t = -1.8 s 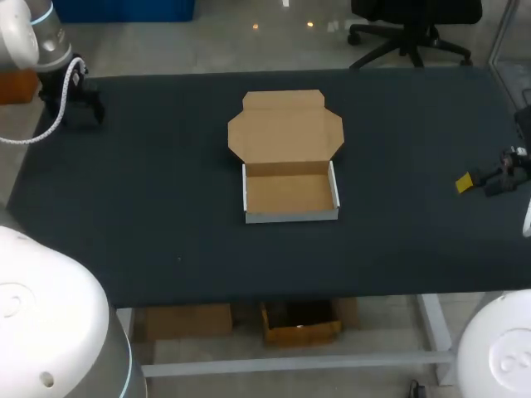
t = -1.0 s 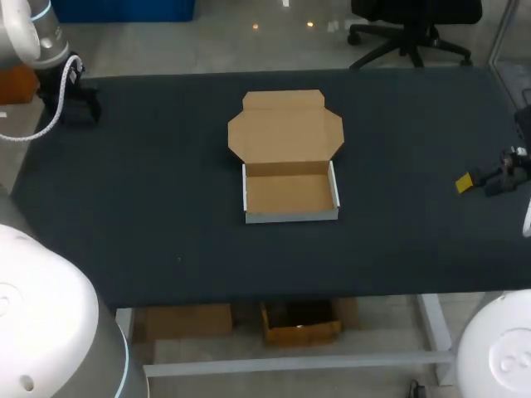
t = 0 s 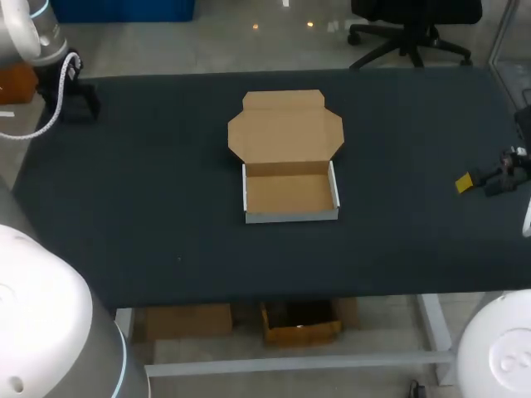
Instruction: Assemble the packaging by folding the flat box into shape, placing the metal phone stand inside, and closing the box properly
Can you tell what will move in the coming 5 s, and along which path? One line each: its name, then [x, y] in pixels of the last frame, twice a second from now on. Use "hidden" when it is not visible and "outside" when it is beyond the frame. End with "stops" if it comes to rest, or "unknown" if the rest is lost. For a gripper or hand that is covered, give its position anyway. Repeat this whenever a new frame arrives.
robot's left gripper: [76, 111] [79, 107] [82, 104] [83, 100] [83, 99] [83, 99] [83, 97] stops

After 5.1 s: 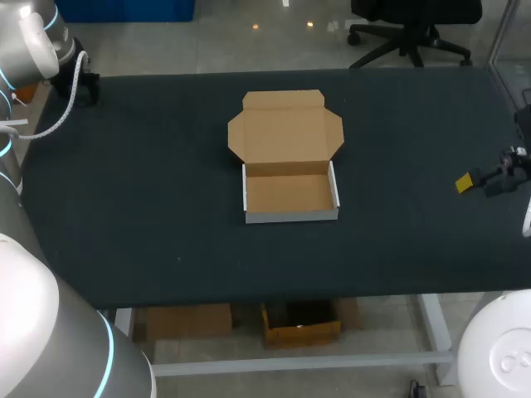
dark metal phone stand: [80, 98] [80, 98] [78, 97] [73, 99] [71, 100] [71, 102] [71, 104] [75, 109] [86, 115] [97, 119] [107, 123]
robot's left gripper: [80, 94] [80, 94] [77, 95] [73, 97] [69, 98] [70, 100] [72, 105] [76, 111] [87, 115] [96, 119] [103, 123]
robot's right gripper: [479, 187] [479, 187] [479, 187] [479, 187] [479, 187] [479, 187] [479, 187] [482, 182] [476, 183] [475, 175] [464, 174]

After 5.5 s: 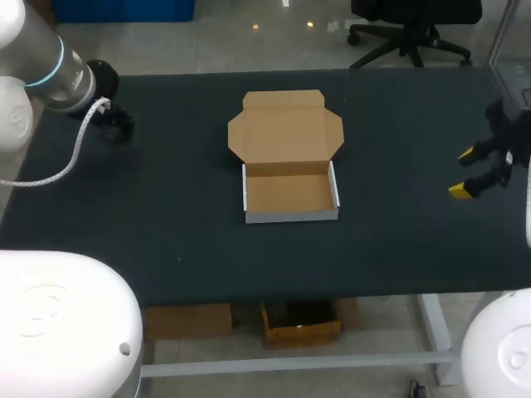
dark metal phone stand: [117, 126] [135, 129] [154, 131] [168, 133] [170, 132] [177, 133] [201, 138] [222, 150] [246, 160] [270, 171] [285, 177]
robot's left gripper: [115, 124] [131, 127] [149, 130] [166, 129] [166, 129] [173, 127] [197, 136] [218, 147] [238, 156] [264, 167] [282, 172]

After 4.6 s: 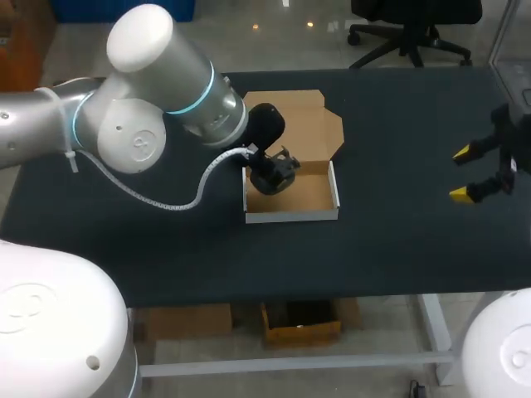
dark metal phone stand: [275, 173] [287, 177] [291, 182] [292, 183] [292, 184] [292, 189] stops
robot's left gripper: [270, 168] [284, 173] [289, 178] [291, 179] [291, 179] [290, 179] [289, 179] [288, 181] [290, 179] [290, 179] [297, 191]

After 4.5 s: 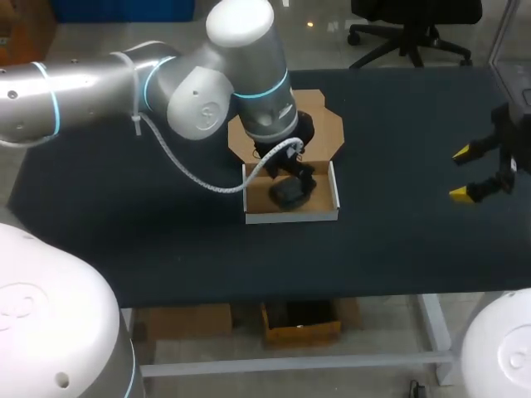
cardboard mailer box: [287, 158] [287, 158] [287, 158] [287, 158] [294, 160] [293, 170] [290, 183] [288, 190] stops
dark metal phone stand: [291, 192] [291, 192] [291, 192] [291, 192] [294, 195] [293, 206] [292, 218] [291, 227] stops
robot's left gripper: [290, 179] [297, 191] [294, 195] [297, 202] [299, 212] [300, 225] [298, 242] [297, 252] [303, 241] [289, 219] [253, 193]

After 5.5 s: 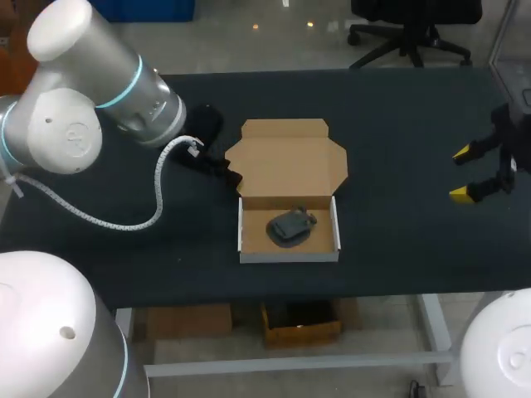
robot's left gripper: [222, 176] [209, 167] [207, 161] [219, 163] [233, 164] [239, 165] [244, 167] [245, 167] [245, 168] stops
robot's right gripper: [460, 174] [460, 174] [460, 174] [460, 174] [460, 174] [459, 165] [456, 161] [455, 153] [453, 148] [452, 148] [449, 145]

